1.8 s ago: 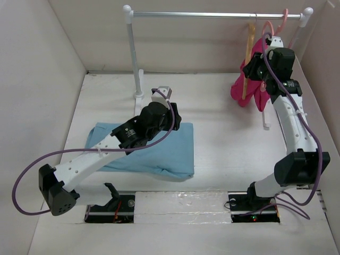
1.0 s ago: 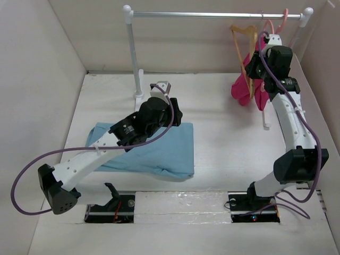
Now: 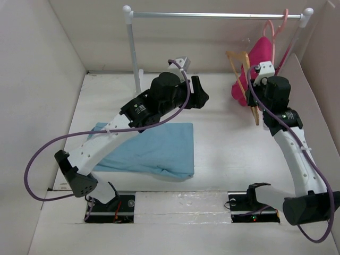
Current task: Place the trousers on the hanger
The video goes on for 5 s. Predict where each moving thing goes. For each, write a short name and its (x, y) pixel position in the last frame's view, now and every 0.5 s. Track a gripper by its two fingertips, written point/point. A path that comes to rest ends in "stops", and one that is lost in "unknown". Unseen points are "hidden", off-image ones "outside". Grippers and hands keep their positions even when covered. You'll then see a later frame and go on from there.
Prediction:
wooden hanger: (245, 84) (230, 122) (224, 126) (219, 132) (204, 143) (199, 146) (196, 147) (195, 147) (192, 147) (184, 146) (175, 148)
light blue trousers: (141, 149) (141, 149) (141, 149) (141, 149) (141, 149) (141, 149) (141, 149) (141, 149) (149, 147) (170, 141) (182, 139)
robot's left gripper: (195, 95)/(208, 97) (212, 105)/(227, 105) (213, 113)/(226, 111) (214, 122)/(217, 121) (199, 134)/(201, 133) (192, 138)/(194, 137) (189, 140)/(191, 139) (186, 141)/(189, 141) (185, 142)/(188, 141) (176, 140)/(178, 140) (168, 140)/(171, 139)
robot's right gripper: (247, 91)/(248, 91) (230, 129)/(232, 128) (224, 133)/(225, 132) (215, 144)/(226, 139) (210, 146)/(210, 146) (192, 150)/(196, 148) (193, 145)/(195, 144) (187, 149)/(193, 147) (194, 143)/(194, 143) (220, 131)/(220, 131) (228, 126)/(228, 126)

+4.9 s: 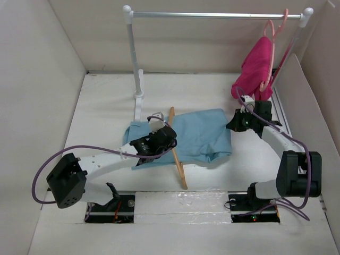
wooden hanger: (176, 148) (172, 147) (174, 147) (177, 133) (177, 112) (177, 119) (179, 103) (201, 73) (209, 58) (213, 53) (214, 54)
light blue trousers: (182, 139) (183, 140) (182, 140) (184, 134) (182, 117) (183, 127) (181, 113) (200, 95) (205, 85) (209, 79) (210, 78)
robot's left gripper: (169, 140)/(171, 139) (167, 137)/(169, 137) (171, 136)/(174, 135) (174, 116)/(177, 116) (172, 92)/(176, 92) (175, 98)/(178, 98) (173, 80)/(186, 79) (129, 75)/(147, 73) (143, 103)/(159, 102) (150, 111)/(166, 110) (153, 114)/(169, 113)
robot's right gripper: (227, 126)/(227, 126) (228, 131)/(228, 131) (225, 131)/(225, 131) (217, 122)/(227, 118) (179, 123)/(186, 113) (162, 124)/(165, 121) (166, 112)/(168, 111) (185, 77)/(186, 77) (192, 58)/(193, 60) (199, 51)/(200, 53) (202, 55)/(203, 57)

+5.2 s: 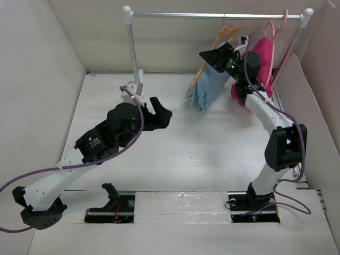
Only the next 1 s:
robot's left gripper: (153, 113)/(171, 112) (146, 94)/(170, 91) (140, 135)/(162, 132)
robot's right gripper: (201, 52)/(207, 57) (227, 49)/(244, 50) (225, 122)/(242, 114)

